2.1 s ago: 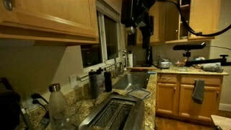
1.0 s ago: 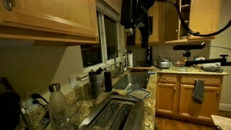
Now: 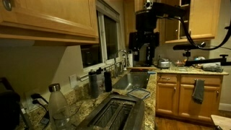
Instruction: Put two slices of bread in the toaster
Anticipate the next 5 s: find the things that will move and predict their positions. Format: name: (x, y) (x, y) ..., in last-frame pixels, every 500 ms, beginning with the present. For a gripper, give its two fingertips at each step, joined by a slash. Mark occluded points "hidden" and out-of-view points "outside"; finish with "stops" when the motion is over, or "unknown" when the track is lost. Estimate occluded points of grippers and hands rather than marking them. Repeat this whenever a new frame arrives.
gripper: (151, 58)/(137, 61) (160, 66)/(147, 69) (166, 71)/(153, 73) (165, 75)/(153, 78) (165, 75)/(153, 78) (159, 77)/(147, 80) (156, 82)/(145, 85) (156, 86)/(145, 88) (150, 89)/(139, 91) (146, 94)/(136, 96) (144, 96)/(135, 99)

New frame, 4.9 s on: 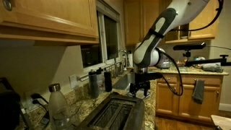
gripper: (145, 96)/(135, 99) (143, 97)/(135, 100) (143, 98)/(135, 101) (141, 99)/(134, 102) (138, 101)/(135, 101) (136, 98)/(133, 99) (132, 92)/(130, 92) (131, 90)/(130, 91) (135, 90)/(129, 92) (140, 90)/(129, 93) (144, 91)/(134, 94)

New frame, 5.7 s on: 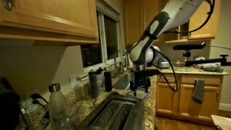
slice of bread: hidden hidden hidden hidden hidden hidden hidden hidden hidden (133, 99) (131, 94)
gripper: (146, 93)/(136, 95) (146, 92)/(136, 94) (147, 94)/(137, 94) (144, 98)/(135, 98) (140, 97)/(131, 97) (140, 98)/(131, 98) (138, 100)/(134, 100) (136, 100)/(135, 100) (136, 100)/(135, 100) (133, 96)/(132, 96) (130, 91)/(130, 91)

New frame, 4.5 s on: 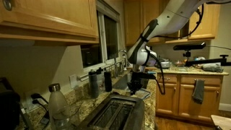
slice of bread: (133, 99) (131, 94) (130, 88) (128, 83) (125, 77) (121, 77) (118, 79) (116, 80) (115, 81) (114, 83) (113, 86)
gripper: (133, 96)/(132, 96) (130, 91)/(129, 91) (130, 85)/(129, 85) (130, 79)/(129, 79) (126, 73)/(125, 73) (123, 73)/(122, 73) (120, 74)/(119, 74) (118, 75)/(117, 76) (118, 76)/(116, 76) (119, 77)/(117, 77) (118, 80)/(116, 80)

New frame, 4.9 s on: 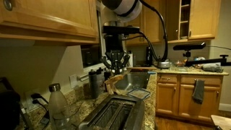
slice of bread: (113, 84) (114, 90) (114, 96) (114, 100) (112, 99) (111, 99) (111, 99) (111, 100) (112, 101) (110, 101) (108, 103)
gripper: (118, 79)/(116, 79) (117, 84)/(115, 84) (117, 90)/(116, 91) (119, 94)/(117, 94) (116, 92)/(115, 92) (115, 92)/(114, 93) (113, 92)/(112, 92) (114, 93)/(112, 93) (116, 95)/(114, 95) (114, 95)/(112, 95) (113, 97)/(111, 97)

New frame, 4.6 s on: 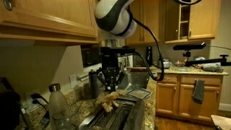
slice of bread: (109, 101) (108, 104) (107, 107) (105, 108) (104, 109) (109, 117) stops
gripper: (114, 95)/(112, 96) (113, 97)/(111, 98) (111, 99)/(109, 100) (111, 100)/(104, 101) (115, 97)/(99, 99) (117, 95)/(97, 97) (118, 93)/(98, 95) (120, 84)/(104, 86) (124, 78)/(110, 81) (130, 78)/(116, 80) (135, 80)/(122, 82)

